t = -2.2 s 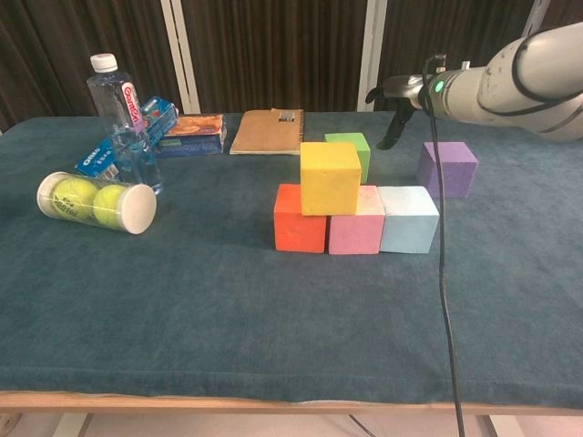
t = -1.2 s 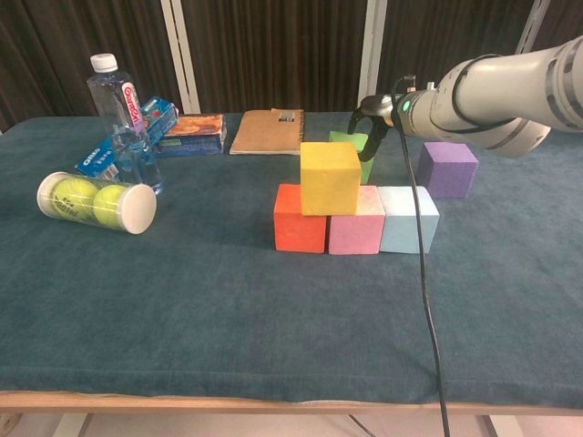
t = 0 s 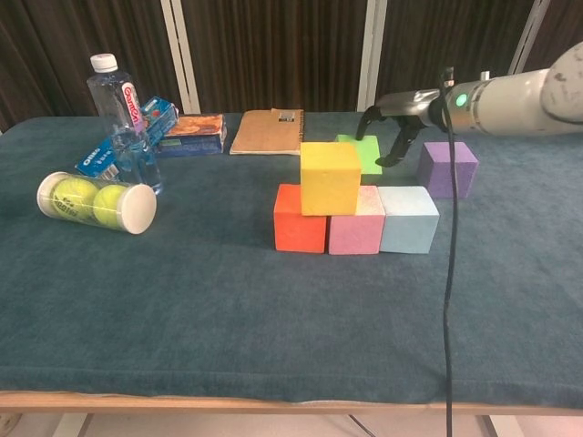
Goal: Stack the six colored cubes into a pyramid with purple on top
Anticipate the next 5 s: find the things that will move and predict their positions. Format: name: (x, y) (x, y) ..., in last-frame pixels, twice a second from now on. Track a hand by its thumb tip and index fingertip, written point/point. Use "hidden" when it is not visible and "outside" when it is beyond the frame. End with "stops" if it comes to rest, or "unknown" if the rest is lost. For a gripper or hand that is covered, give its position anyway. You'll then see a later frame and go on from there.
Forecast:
green cube: (357, 164) (367, 178) (367, 178) (367, 178) (367, 178) (363, 175) (377, 139) (438, 108) (474, 117) (435, 142) (422, 159)
right robot hand: (379, 162)/(358, 138) (453, 139)/(436, 128) (420, 147)/(381, 98) (411, 170)/(364, 129) (392, 185)/(344, 143) (386, 183)/(347, 144) (396, 144)/(369, 107) (463, 116)/(442, 69) (495, 123)/(480, 78) (448, 147)/(438, 107) (434, 163)/(424, 125)

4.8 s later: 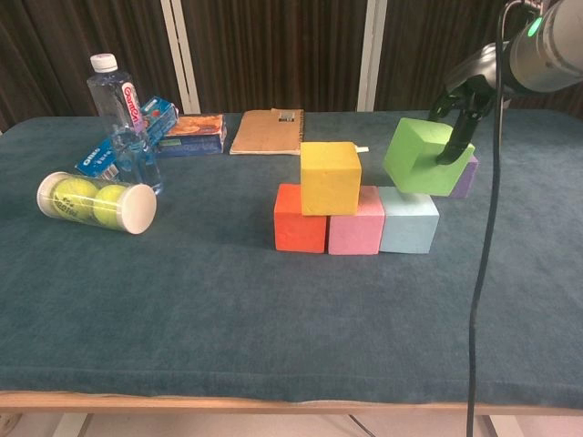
green cube: (427, 157) (415, 164) (406, 169) (400, 175) (399, 176) (399, 176) (399, 176) (397, 175) (399, 175) (404, 167) (409, 169)
right robot hand: (439, 160)/(429, 122) (427, 167)/(417, 130) (418, 173)/(408, 136) (415, 170)/(403, 129) (440, 146)/(425, 91) (443, 170)/(414, 115) (439, 183)/(405, 133) (432, 178)/(411, 137) (431, 182)/(408, 139) (435, 174)/(414, 131) (440, 178)/(423, 136)

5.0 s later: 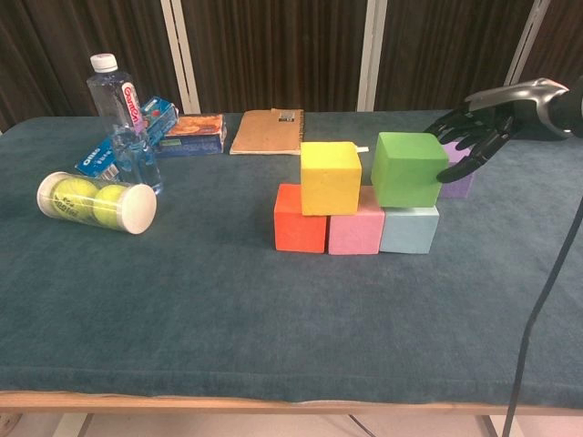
green cube: (409, 169) (400, 173) (393, 176) stops
right robot hand: (440, 178)/(423, 136) (430, 181)/(414, 140) (422, 184)/(406, 143) (421, 187)/(405, 145) (425, 186)/(400, 143) (491, 114)/(464, 66) (527, 108)/(502, 55) (512, 144)/(487, 92) (476, 164)/(457, 116) (460, 177)/(446, 142) (456, 166)/(451, 134)

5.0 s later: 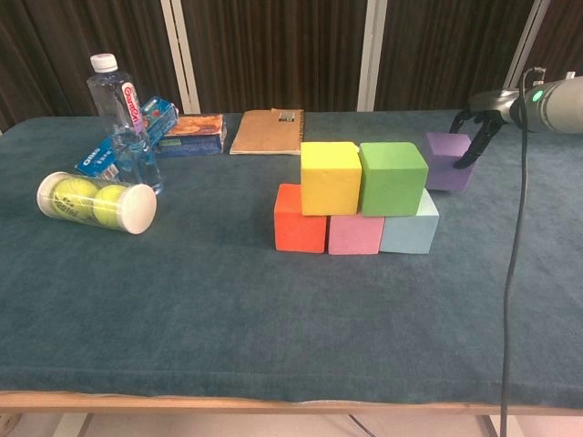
purple cube: (447, 162) (459, 112) (447, 58) (397, 88) (399, 116) (390, 119) (383, 119) (379, 127) stops
right robot hand: (456, 166)/(451, 134) (476, 116)/(469, 77) (471, 59)/(464, 10) (416, 87)/(413, 30) (414, 115)/(414, 60) (403, 119)/(398, 69) (394, 119)/(396, 63) (391, 126)/(383, 81) (385, 127)/(372, 84) (408, 95)/(398, 42) outside

